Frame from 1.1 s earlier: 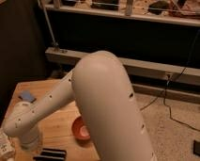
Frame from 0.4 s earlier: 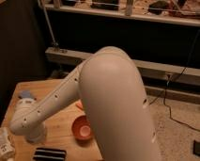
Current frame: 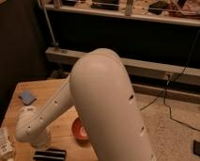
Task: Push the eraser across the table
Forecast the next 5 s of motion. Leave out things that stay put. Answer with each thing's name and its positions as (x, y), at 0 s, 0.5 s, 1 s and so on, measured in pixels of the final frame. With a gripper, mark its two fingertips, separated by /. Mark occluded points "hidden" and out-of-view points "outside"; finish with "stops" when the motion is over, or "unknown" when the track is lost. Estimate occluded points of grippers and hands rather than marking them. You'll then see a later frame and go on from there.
black eraser with white stripes: (50, 155) (50, 155) (50, 155) (48, 158) (48, 159) stops
robot's right gripper: (45, 146)/(46, 144) (49, 140)/(50, 139) (51, 143)/(52, 141) (50, 151)/(51, 149) (43, 148)/(44, 147) (50, 134)/(51, 133) (54, 133)/(54, 131) (48, 141)/(49, 139) (45, 147)/(45, 146) (46, 149)/(47, 147) (45, 153)/(46, 152)

